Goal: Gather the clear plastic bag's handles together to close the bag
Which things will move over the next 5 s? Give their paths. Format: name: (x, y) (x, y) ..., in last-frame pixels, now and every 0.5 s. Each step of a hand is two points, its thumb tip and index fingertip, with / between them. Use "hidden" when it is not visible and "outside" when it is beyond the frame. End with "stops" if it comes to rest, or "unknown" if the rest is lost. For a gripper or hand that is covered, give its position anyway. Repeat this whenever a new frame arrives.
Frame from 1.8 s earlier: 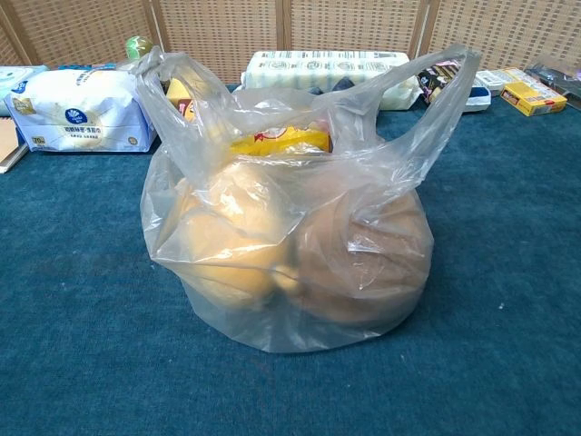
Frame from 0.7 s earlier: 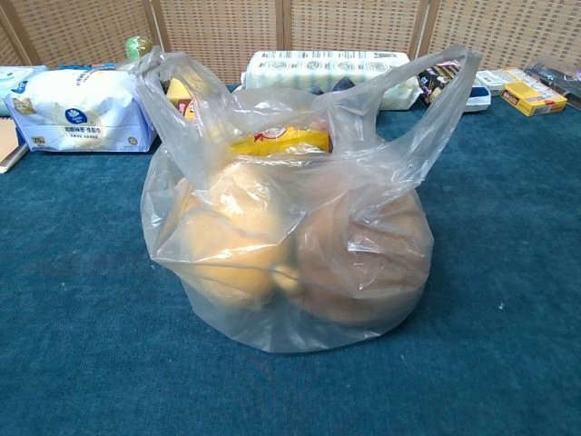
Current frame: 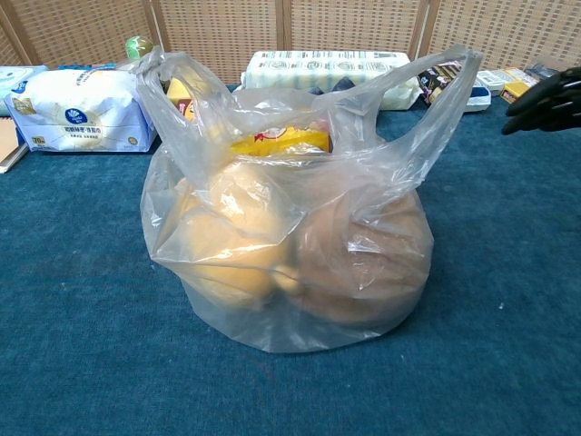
clear plastic bag with contents: (290, 211) (290, 211) (290, 209) (290, 205) (290, 199) (299, 178) (298, 162) (301, 158) (301, 157) (300, 157) (305, 154)
left robot hand: outside outside outside outside outside outside outside outside (0, 18)/(28, 61) (87, 4)/(125, 61) (206, 4)/(186, 50)
right robot hand: (579, 47)/(507, 113) (512, 38)/(443, 107) (463, 15)/(395, 96) (441, 1)/(363, 66) (429, 0)/(353, 12) outside outside outside outside outside outside

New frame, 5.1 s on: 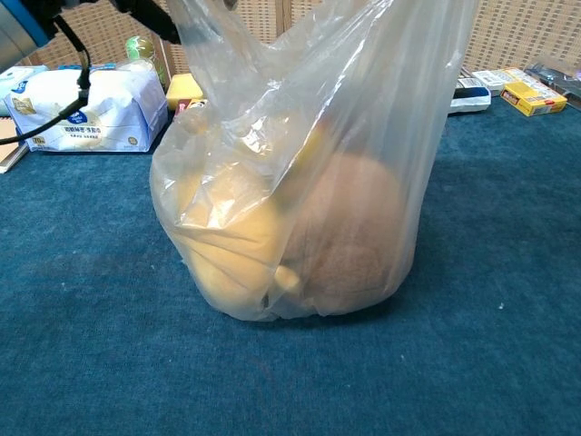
clear plastic bag with contents: (306, 154) (310, 151) (307, 146) (308, 143) (314, 146) (321, 148) (320, 151) (316, 154) (312, 156) (310, 156) (307, 156)

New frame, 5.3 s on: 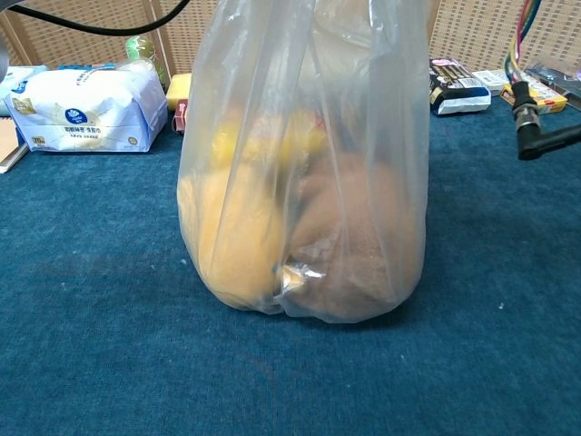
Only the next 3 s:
clear plastic bag with contents: (305, 156) (310, 159) (319, 159) (326, 159) (332, 160) (330, 160) (332, 156)

